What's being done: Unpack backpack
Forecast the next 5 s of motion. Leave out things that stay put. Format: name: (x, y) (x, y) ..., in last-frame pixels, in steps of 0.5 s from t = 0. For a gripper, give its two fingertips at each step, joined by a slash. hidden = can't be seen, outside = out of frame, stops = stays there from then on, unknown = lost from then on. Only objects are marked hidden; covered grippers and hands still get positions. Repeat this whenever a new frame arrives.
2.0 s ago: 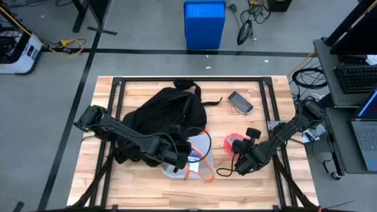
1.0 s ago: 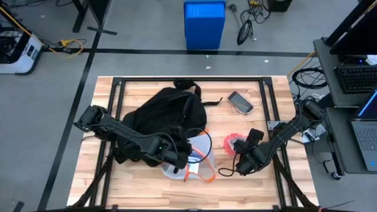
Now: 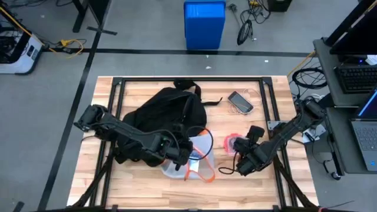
right gripper: (240, 154)/(254, 161) (226, 164)/(234, 160) (211, 168)/(213, 158) (199, 165)/(198, 157) (196, 165)/(196, 157) (194, 165)/(195, 157) (193, 164)/(195, 158) (193, 163)/(194, 159) (193, 163)/(195, 160) (193, 165)/(196, 161) (198, 168)/(201, 162)

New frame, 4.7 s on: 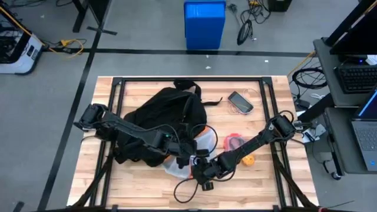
right gripper: (193, 165)/(196, 161) (202, 170)/(204, 163) (203, 171)/(206, 163) (199, 168)/(201, 161) (201, 167)/(202, 161) (202, 165)/(204, 161) (204, 163)/(205, 160) (203, 161)/(205, 158) (201, 160)/(203, 157) stops

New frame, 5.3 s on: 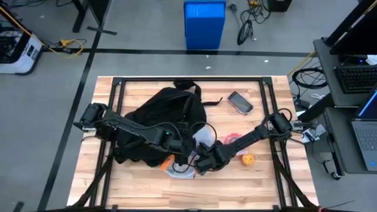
right gripper: (200, 160)/(201, 157) (203, 160)/(204, 158) (217, 162)/(218, 160) (230, 164)/(232, 162) (234, 165)/(236, 164) (234, 165)/(237, 164) (234, 165)/(236, 164) (233, 165)/(236, 164) (232, 166)/(236, 164) (230, 168)/(235, 163) (227, 171)/(233, 163)

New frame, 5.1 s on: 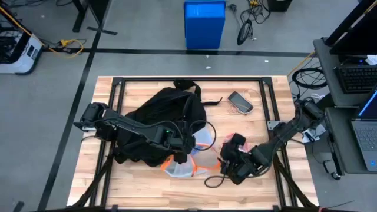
blue tissue pack: (195, 150) (195, 150) (194, 151) (195, 150) (195, 150) (195, 149) hidden hidden hidden (199, 146) (205, 149)
right gripper: (227, 171)/(233, 163) (221, 171)/(225, 161) (211, 167)/(213, 156) (204, 162)/(204, 152) (199, 158)/(200, 148) (195, 154)/(195, 145) (194, 152)/(194, 145) (194, 150)/(194, 145) (193, 148)/(193, 145) (199, 148)/(199, 144) (208, 150)/(208, 147)

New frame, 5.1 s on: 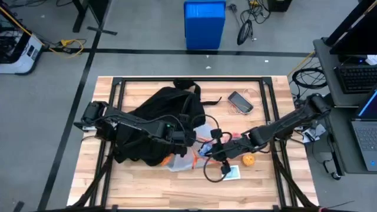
blue tissue pack: (207, 150) (217, 149) (224, 158) (224, 160) (223, 161) hidden hidden (227, 162) (231, 151) (231, 142) (228, 134)
right gripper: (210, 151)/(210, 147) (224, 151)/(224, 147) (231, 155)/(230, 151) (228, 158)/(227, 154) (222, 161)/(221, 157) (219, 161)/(219, 155) (220, 160)/(219, 156) (227, 158)/(227, 154) (234, 149)/(233, 145) (236, 143)/(235, 139) (233, 142)/(233, 136)

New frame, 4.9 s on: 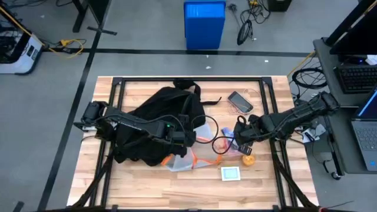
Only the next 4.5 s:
blue tissue pack: (230, 136) (219, 128) stops
left gripper: (190, 145)/(191, 143) (190, 145)/(191, 143) (190, 149)/(191, 146) (189, 152)/(190, 150) (188, 153)/(189, 151) (190, 151)/(191, 149) (188, 153)/(190, 150) stops
right gripper: (236, 140)/(235, 136) (225, 147)/(225, 137) (209, 154)/(210, 143) (197, 157)/(196, 147) (197, 161)/(194, 150) (194, 158)/(193, 148) (194, 159)/(193, 148) (193, 158)/(192, 148) (190, 157)/(190, 148) (188, 157)/(188, 149)

